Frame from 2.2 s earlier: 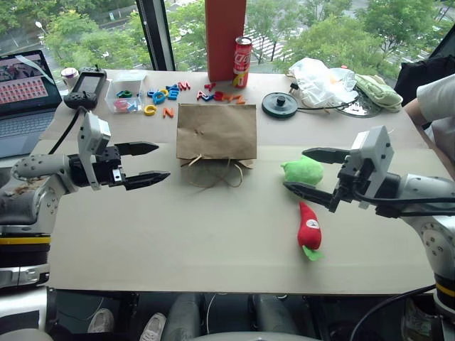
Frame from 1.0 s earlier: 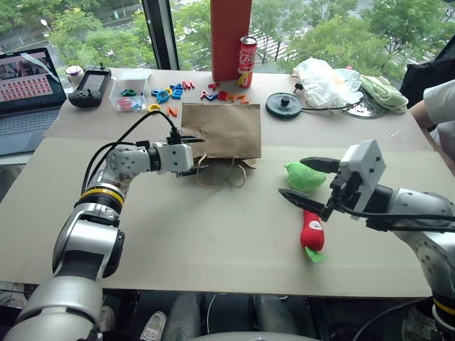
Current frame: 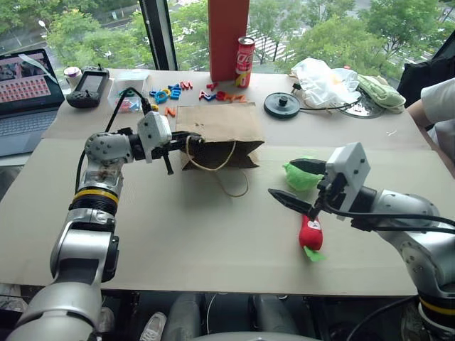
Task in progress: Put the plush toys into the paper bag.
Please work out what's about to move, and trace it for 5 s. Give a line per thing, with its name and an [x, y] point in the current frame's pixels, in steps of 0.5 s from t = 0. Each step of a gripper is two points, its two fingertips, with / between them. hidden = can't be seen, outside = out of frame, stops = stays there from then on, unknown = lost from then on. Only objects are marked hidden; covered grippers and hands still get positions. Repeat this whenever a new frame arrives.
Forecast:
green round plush toy: [304, 173] [304, 173] [304, 173] [304, 173] [304, 173] [303, 174] [299, 177] [298, 173] [285, 166] [251, 166] [237, 156]
left gripper: [201, 136]/[203, 140] [197, 127]/[197, 131] [199, 126]/[200, 129] [199, 124]/[200, 128] [198, 123]/[199, 126] [198, 121]/[199, 125] [199, 119]/[199, 122] [199, 119]/[200, 121] stops
right gripper: [268, 190]/[289, 162] [244, 185]/[254, 172] [231, 169]/[234, 166] [234, 162]/[237, 160] [244, 159]/[247, 156] [262, 161]/[267, 154] [291, 175]/[300, 161] [294, 172]/[299, 160] [284, 167]/[290, 156] [249, 168]/[257, 157] [235, 156]/[244, 146]

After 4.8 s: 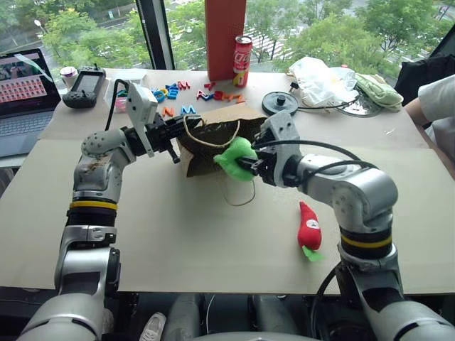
brown paper bag: [221, 139] [221, 138] [221, 138] [223, 141] [224, 141] [226, 141] [227, 142] [228, 140] [223, 140] [213, 141] [210, 141]
green round plush toy: [237, 159] [237, 152] [237, 144] [233, 146] [234, 146] [235, 146] [235, 145] [236, 144] hidden [218, 139] [217, 140]
red chili plush toy: [309, 231] hidden hidden [309, 231] [309, 231] [309, 231] [290, 209] [249, 170] [229, 159] [217, 151] [211, 151]
left gripper: [200, 117]/[201, 119] [205, 122]/[205, 125] [209, 127]/[210, 130] [209, 128]/[210, 131] [210, 128]/[211, 131] [210, 128]/[211, 131] [212, 126]/[212, 130] stops
right gripper: [235, 160]/[245, 150] [234, 150]/[244, 141] [233, 139]/[243, 131] [248, 166]/[260, 149] [271, 201]/[284, 184] [294, 235]/[308, 218] [283, 212]/[290, 202] [245, 174]/[251, 164] [223, 159]/[229, 149] [214, 152]/[221, 142] [223, 150]/[240, 126]

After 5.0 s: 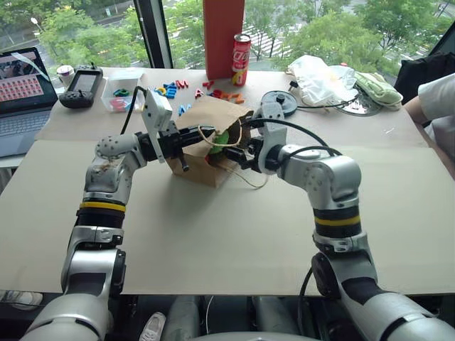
brown paper bag: [210, 141] [209, 141] [209, 141] [220, 145] [234, 149] [240, 151] stops
green round plush toy: [217, 140] [215, 140] [215, 140] [228, 144] [244, 150] [251, 153] [252, 153] [252, 153] hidden hidden hidden
red chili plush toy: [211, 151] hidden hidden hidden [240, 167] [239, 168] [239, 168] [239, 168] hidden hidden hidden
left gripper: [215, 127]/[215, 130] [214, 128]/[215, 131] [213, 127]/[214, 130] [214, 127]/[215, 130] [217, 126]/[218, 129] [209, 126]/[222, 136] [195, 140]/[210, 155] [205, 154]/[219, 171] [217, 163]/[231, 182] [225, 160]/[239, 175] [229, 162]/[234, 167]
right gripper: [223, 150]/[240, 126] [230, 188]/[241, 167] [237, 183]/[240, 176] [243, 168]/[246, 164] [250, 152]/[253, 148] [254, 141]/[279, 123] [263, 156]/[282, 138] [250, 177]/[252, 174] [239, 158]/[241, 156] [232, 158]/[234, 155] [232, 158]/[234, 155]

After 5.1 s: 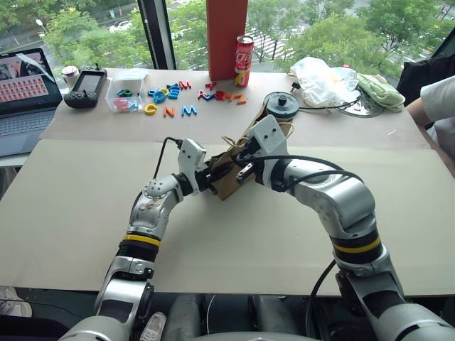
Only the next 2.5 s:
brown paper bag: [242, 152] [243, 151] [226, 147] [238, 189] [236, 198] [236, 195]
left gripper: [230, 162]/[233, 166] [231, 158]/[234, 161] [204, 152]/[207, 155] [215, 185]/[217, 189] [211, 192]/[213, 201] [191, 160]/[192, 192]
right gripper: [232, 158]/[234, 155] [245, 160]/[247, 158] [318, 145]/[320, 143] [318, 158]/[319, 156] [318, 178]/[320, 176] [317, 178]/[318, 175]

